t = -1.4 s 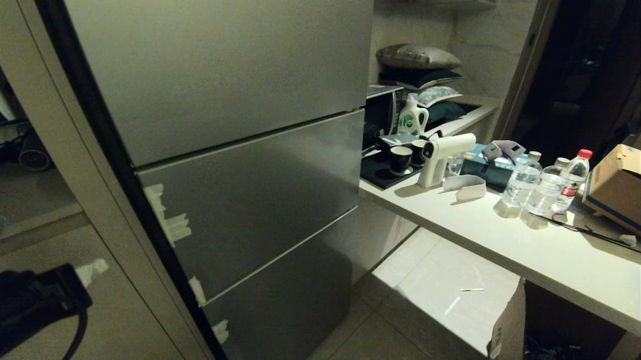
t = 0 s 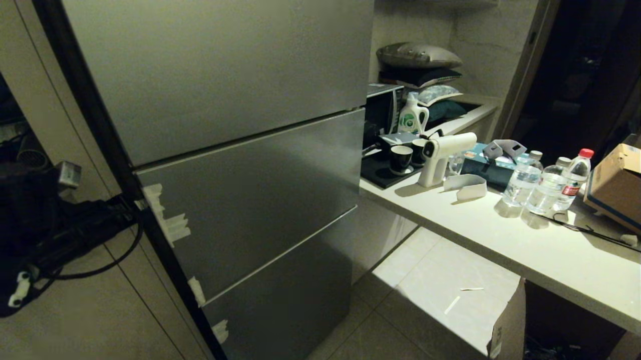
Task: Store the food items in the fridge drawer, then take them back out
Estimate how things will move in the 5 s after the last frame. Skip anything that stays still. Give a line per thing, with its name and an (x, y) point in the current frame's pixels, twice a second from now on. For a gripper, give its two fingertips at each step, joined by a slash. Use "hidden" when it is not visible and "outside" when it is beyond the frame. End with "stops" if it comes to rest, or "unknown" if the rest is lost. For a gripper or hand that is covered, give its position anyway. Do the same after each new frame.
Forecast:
silver fridge door: (260, 196) (260, 196) (263, 198) (267, 201) (270, 205) (276, 210) (283, 216) (294, 224) (313, 231) (342, 237) (393, 239)
robot's left gripper: (145, 200)/(146, 200) (153, 206)/(155, 205) (161, 209)/(162, 208) (174, 213)/(175, 213) (181, 227)/(182, 227) (189, 242)/(190, 242) (203, 246)/(204, 246) (224, 253)/(225, 253) (246, 265)/(248, 265) (283, 281)/(285, 282) (276, 265)/(278, 266)

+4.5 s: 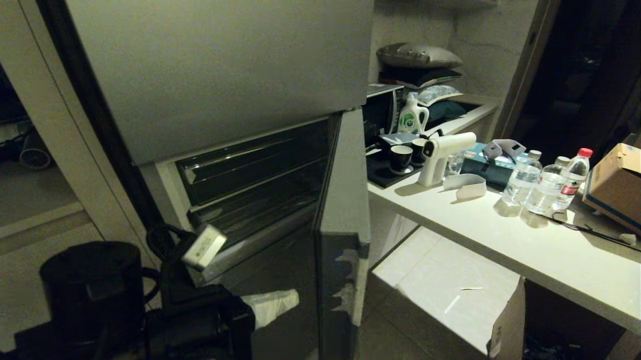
silver fridge door: (344, 237) (397, 240) (436, 232) (455, 224) (460, 221) (464, 219) (464, 219) (464, 219) (489, 224) (536, 233) (577, 246)
clear plastic fridge drawer: (260, 206) (260, 206) (260, 206) (260, 206) (260, 206) (260, 206) (260, 206) (260, 206) (286, 204) (335, 202) (406, 208)
robot's left gripper: (287, 284)/(288, 285) (270, 258)/(272, 259) (83, 217)/(85, 218) outside outside outside outside outside outside stops

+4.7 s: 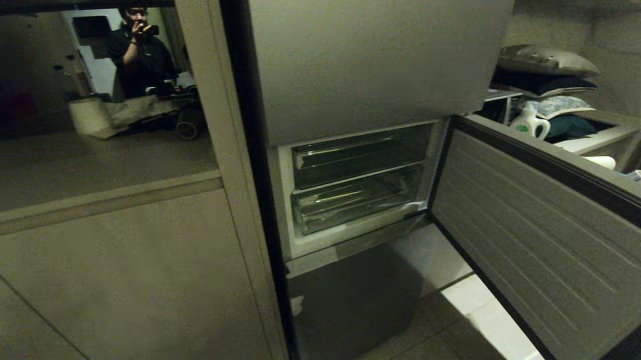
silver fridge door: (554, 238) (589, 250) (621, 258) (625, 247) (628, 231) (631, 221) stops
clear plastic fridge drawer: (356, 201) (432, 211) (499, 218) (505, 207) (513, 191) (520, 176) stops
robot's right gripper: outside outside outside outside outside outside outside outside (523, 222)/(553, 217) (465, 178)/(498, 172) (449, 176)/(485, 173)

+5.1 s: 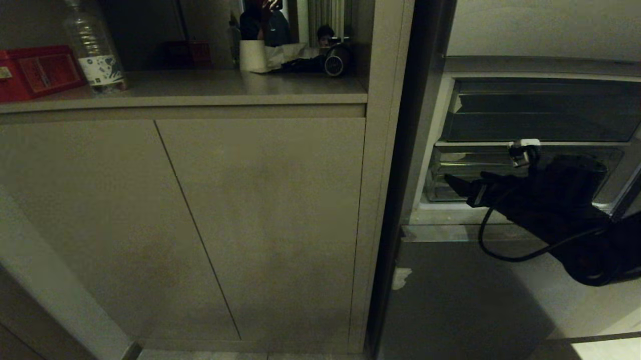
robot's right gripper: (448, 175)/(484, 173) (442, 173)/(479, 170) (435, 172)/(473, 171) (435, 169)/(475, 169) (440, 168)/(481, 169) (442, 167)/(483, 169) (444, 166)/(486, 168) (432, 172)/(474, 171) (429, 170)/(470, 169) (431, 169)/(465, 169) (435, 167)/(438, 166)

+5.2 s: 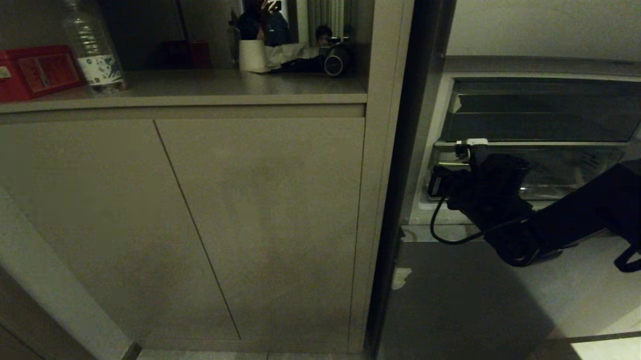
clear plastic fridge drawer: (521, 174) (523, 175) (527, 178) (531, 183) stops
robot's right gripper: (432, 166)/(433, 166) (433, 169)/(434, 169) (442, 176)/(443, 176) (454, 189)/(455, 188) (465, 196)/(466, 196) (469, 196)/(484, 195) (478, 181)/(517, 178) (523, 217)/(576, 210) (533, 201)/(593, 195) (472, 166)/(523, 164) (480, 160)/(529, 159)

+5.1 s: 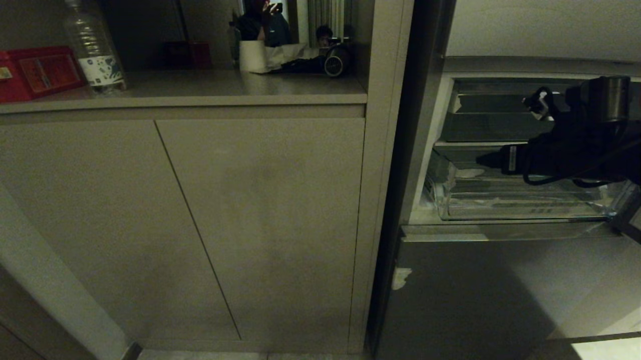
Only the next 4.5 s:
clear plastic fridge drawer: (532, 184) (532, 184) (533, 185) (537, 190) (542, 197) (547, 205) (550, 214) (554, 222) stops
robot's right gripper: (478, 158)/(526, 157) (471, 154)/(516, 153) (471, 158)/(516, 156) (477, 166)/(524, 164) (490, 179)/(539, 178) (505, 191)/(558, 191) (512, 204)/(567, 205) (523, 219)/(580, 221) (534, 220)/(594, 222) (533, 190)/(587, 192)

